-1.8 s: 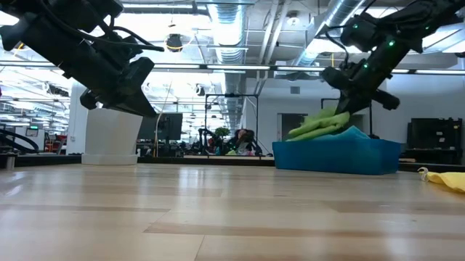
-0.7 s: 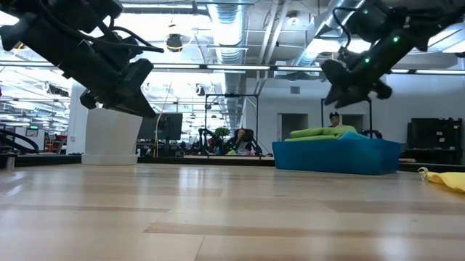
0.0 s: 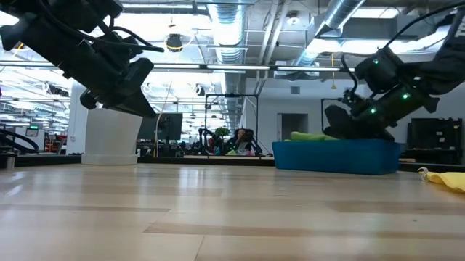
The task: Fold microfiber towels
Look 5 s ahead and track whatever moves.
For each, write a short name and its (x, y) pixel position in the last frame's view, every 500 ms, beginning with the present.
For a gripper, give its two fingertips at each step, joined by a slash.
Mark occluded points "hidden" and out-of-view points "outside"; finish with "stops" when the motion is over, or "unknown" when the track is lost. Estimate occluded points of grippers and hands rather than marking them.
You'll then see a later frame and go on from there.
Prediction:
yellow microfiber towel: (452, 181) (452, 181) (452, 181) (452, 181) (452, 181) hidden (454, 179) (429, 182) (403, 184) (398, 184) (398, 184)
robot's left gripper: (154, 116)/(154, 116) (172, 104)/(172, 104) (277, 110)/(281, 106) outside outside outside (452, 196)/(452, 196) (353, 195)/(353, 195) (226, 185)/(226, 185) (225, 170)/(225, 170) (260, 151)/(260, 151)
robot's right gripper: (327, 148)/(333, 149) (321, 99)/(325, 103) (376, 83)/(379, 88) (380, 83)/(382, 87) (379, 84)/(382, 87) (377, 83)/(380, 86) (417, 99)/(421, 101) (419, 120)/(419, 119) (368, 125)/(361, 124) (355, 170)/(344, 166) (352, 180)/(347, 178)

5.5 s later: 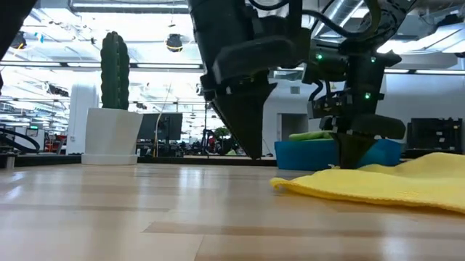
yellow microfiber towel: (397, 183) (397, 183) (396, 183) (390, 182) (366, 176) (299, 148) (239, 112) (216, 96) (208, 99) (202, 122) (198, 138)
robot's left gripper: (251, 156)/(253, 157) (272, 148)/(305, 148) (262, 190)/(300, 191) (273, 202)/(274, 202) (227, 102)/(227, 102) (210, 77)/(210, 77) (186, 47)/(186, 47) (171, 19)/(171, 19) (146, 9)/(146, 9) (124, 63)/(124, 63) (128, 82)/(128, 82)
robot's right gripper: (345, 175)/(343, 174) (346, 175)/(345, 174) (345, 174)/(343, 173) (345, 174)/(343, 173) (330, 157)/(328, 156) (301, 99)/(300, 99) (279, 44)/(279, 44) (278, 45)/(279, 45) (300, 64)/(300, 64) (312, 84)/(312, 85) (279, 119)/(280, 119)

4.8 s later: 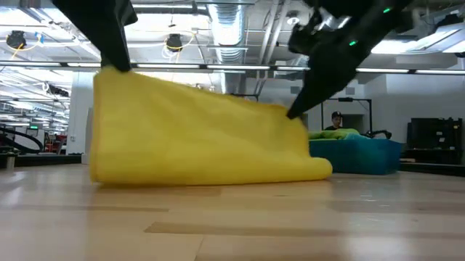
yellow microfiber towel: (198, 138) (198, 139) (198, 141) (198, 144) (198, 151) (187, 159) (188, 164) (189, 165) (189, 165) (186, 165) (182, 167)
robot's left gripper: (128, 70)/(128, 70) (125, 108)/(125, 108) (123, 99)/(123, 99) (116, 96)/(116, 96) (120, 116)/(120, 116) (111, 118)/(111, 118) (117, 132)/(116, 136) (121, 130)/(119, 142) (122, 129)/(120, 141) (120, 132)/(117, 145) (127, 135)/(122, 147)
robot's right gripper: (290, 117)/(290, 117) (271, 117)/(271, 118) (267, 111)/(267, 111) (263, 128)/(263, 129) (260, 128)/(261, 128) (262, 129)/(263, 129) (262, 129)/(263, 129) (236, 140)/(237, 140) (234, 144)/(234, 142) (263, 151)/(260, 154) (299, 179)/(296, 183)

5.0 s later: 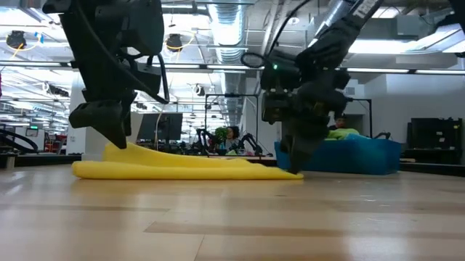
yellow microfiber towel: (182, 167) (207, 170) (207, 170) (207, 170) (207, 170) (207, 170) (213, 168) (223, 168) (225, 168) stops
robot's left gripper: (127, 135)/(122, 147) (131, 142)/(123, 153) (162, 139)/(159, 146) (147, 150)/(145, 157) (147, 150)/(145, 157) (147, 150)/(145, 158) (147, 150)/(145, 157) (148, 150)/(146, 157) (149, 148)/(148, 156) stops
robot's right gripper: (299, 179)/(296, 183) (337, 167)/(330, 171) (272, 128)/(270, 128) (283, 167)/(279, 165) (282, 154)/(278, 153) (285, 171)/(282, 170) (283, 164)/(282, 164) (286, 153)/(285, 153) (286, 154)/(283, 153) (284, 161)/(281, 160) (284, 160)/(284, 160)

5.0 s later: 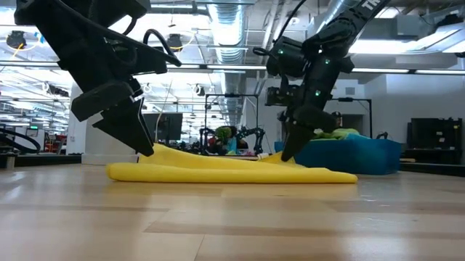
yellow microfiber towel: (227, 169) (239, 170) (253, 168) (260, 168) (261, 169) (261, 169) (261, 169) (260, 169) (256, 170) (249, 172) (241, 172)
robot's left gripper: (151, 147)/(149, 155) (148, 153)/(147, 161) (144, 158)/(143, 165) (164, 137)/(166, 144) (194, 110)/(199, 112) (184, 120)/(184, 120) (181, 126)/(181, 126) (181, 163)/(181, 163) (157, 180)/(157, 180) (123, 184)/(123, 184) (148, 140)/(148, 140)
robot's right gripper: (284, 160)/(284, 160) (293, 157)/(293, 157) (306, 160)/(306, 159) (303, 126)/(304, 126) (305, 109)/(304, 111) (326, 137)/(326, 138) (343, 147)/(343, 147) (348, 159)/(348, 159) (357, 177)/(357, 178) (362, 145)/(361, 146) (361, 156)/(349, 154)

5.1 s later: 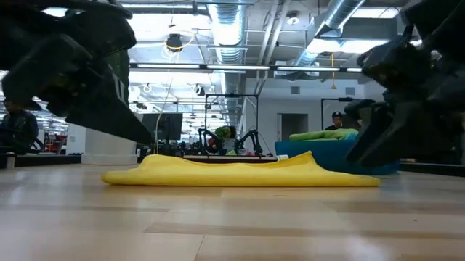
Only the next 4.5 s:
yellow microfiber towel: (240, 173) (237, 172) (228, 168) (207, 162) (187, 155) (167, 148) (152, 144) (159, 144) (161, 147) (129, 145)
robot's left gripper: (151, 141)/(151, 141) (154, 143)/(154, 143) (156, 141)/(156, 142) (160, 138)/(160, 138) (153, 132)/(153, 132) (88, 154)/(88, 155) (92, 166)/(92, 166) (119, 171)/(119, 171) (158, 179)/(158, 179) (103, 121)/(103, 121)
robot's right gripper: (362, 165)/(347, 161) (360, 191)/(351, 187) (335, 160)/(332, 159) (263, 132)/(261, 130) (208, 133)/(207, 132) (181, 103)/(181, 102) (166, 99)/(166, 98) (150, 84)/(150, 84) (158, 101)/(158, 100) (155, 95)/(155, 94)

